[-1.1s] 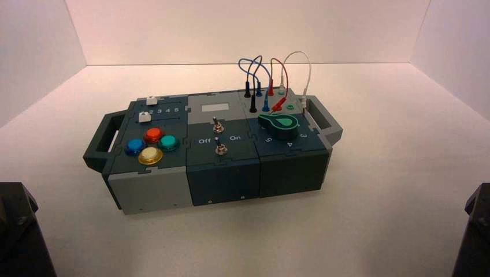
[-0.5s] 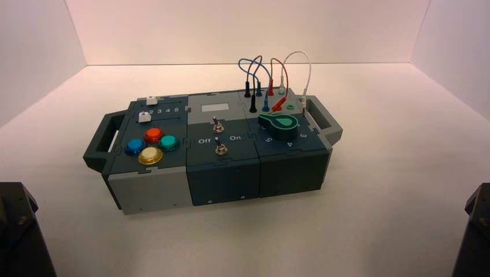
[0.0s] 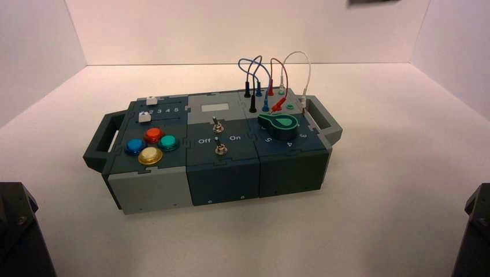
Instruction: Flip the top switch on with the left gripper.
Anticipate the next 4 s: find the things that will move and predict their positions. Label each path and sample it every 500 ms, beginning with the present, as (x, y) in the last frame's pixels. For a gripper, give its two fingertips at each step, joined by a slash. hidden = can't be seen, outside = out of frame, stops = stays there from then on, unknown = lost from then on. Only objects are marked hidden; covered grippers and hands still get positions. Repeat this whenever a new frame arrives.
robot's left gripper: outside (138, 36)/(139, 36) (155, 65)/(155, 65) (184, 95)/(184, 95) (187, 106)/(187, 106) (194, 123)/(194, 123) (210, 127)/(211, 127) (216, 124)/(216, 124) (234, 121)/(234, 121)
robot's right gripper: (347, 12)/(348, 12) (312, 89)/(313, 89) (299, 108)/(299, 108) stops

